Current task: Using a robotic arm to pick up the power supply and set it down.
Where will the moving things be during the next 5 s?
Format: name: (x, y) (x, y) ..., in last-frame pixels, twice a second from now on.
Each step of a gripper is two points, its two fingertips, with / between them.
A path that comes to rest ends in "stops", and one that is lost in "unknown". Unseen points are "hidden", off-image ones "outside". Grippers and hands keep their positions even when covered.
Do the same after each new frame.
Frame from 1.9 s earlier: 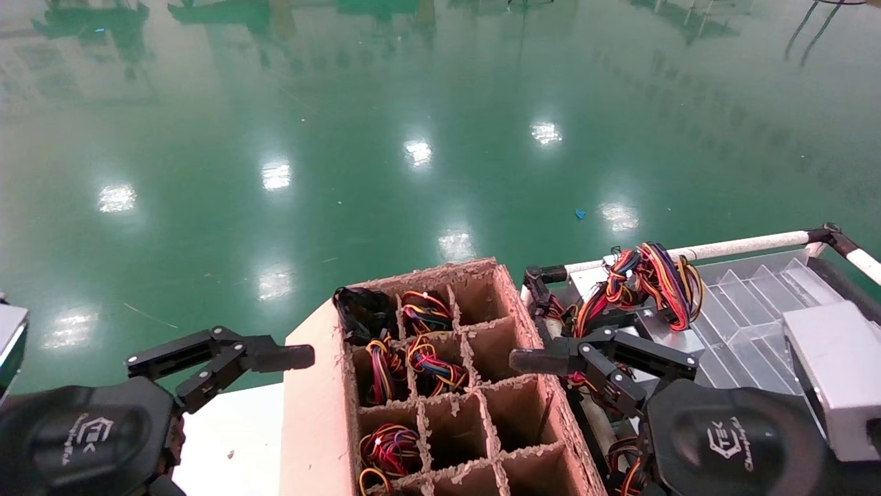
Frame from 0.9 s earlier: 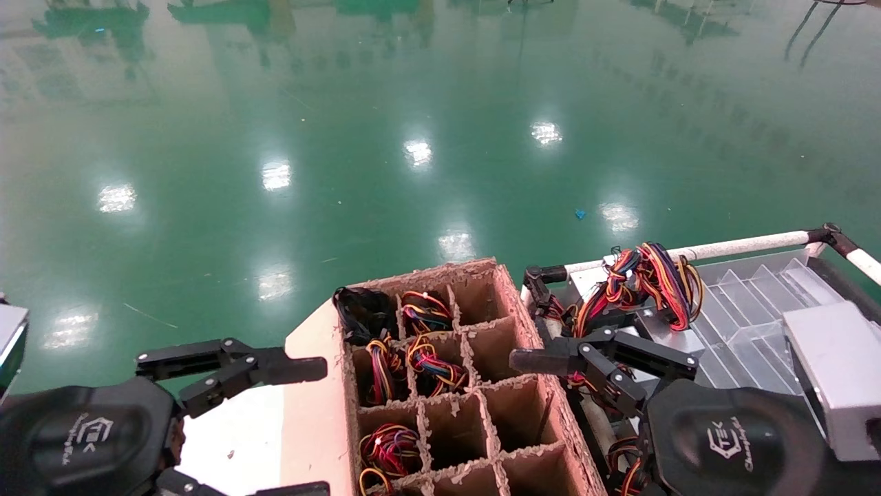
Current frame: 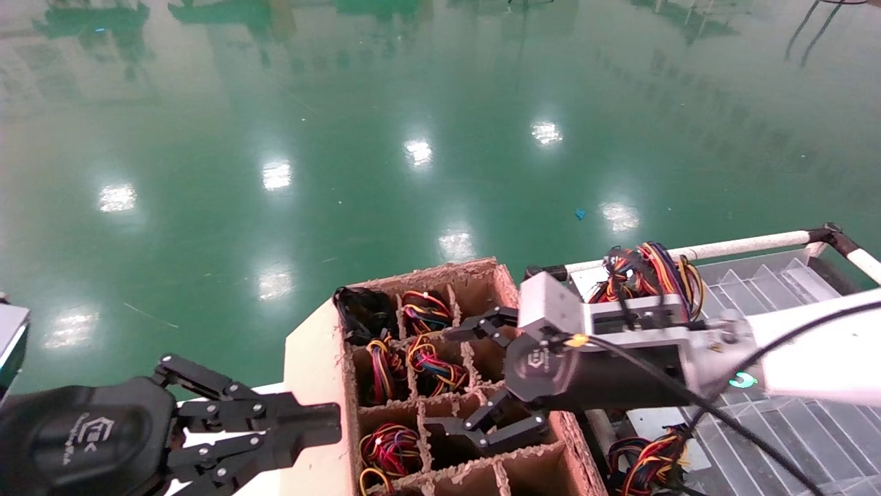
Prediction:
grey power supply with coloured cables: (440, 382) (440, 382) (440, 382) (440, 382) (439, 378) (440, 330) (492, 242) (640, 178) (765, 223) (788, 267) (781, 302)
robot's left gripper: (338, 432)/(339, 406) (339, 423)/(339, 414) (337, 440)/(338, 399) (326, 475)/(329, 374) outside/(317, 356) outside/(314, 353) stops
robot's right gripper: (442, 420)/(454, 349) (436, 406)/(447, 345) (430, 397)/(438, 347) (435, 378)/(440, 353) (434, 363)/(436, 356) (433, 296)/(434, 293) (490, 159)/(492, 156) (670, 66)/(672, 61) (820, 105)/(823, 100) (858, 166)/(860, 162) (850, 229)/(852, 225)

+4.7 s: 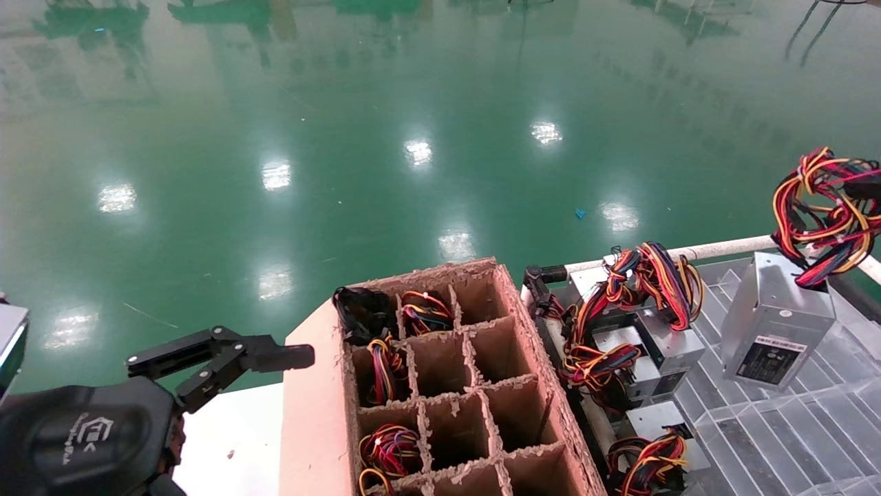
grey power supply with coloured cables: (791, 282) (774, 315) (757, 347) (742, 378) (731, 383) (746, 405) (740, 409) (736, 412) (731, 417) (719, 431) (714, 438)
robot's right gripper: (860, 190)/(862, 186) (833, 256)/(835, 252) (795, 293)/(796, 290) (782, 310)/(782, 306) (771, 330)/(772, 326) (786, 356)/(787, 352) (775, 366)/(776, 363) (769, 371)/(770, 368) (768, 373)/(769, 367) (754, 352)/(761, 329) (683, 361)/(693, 313)

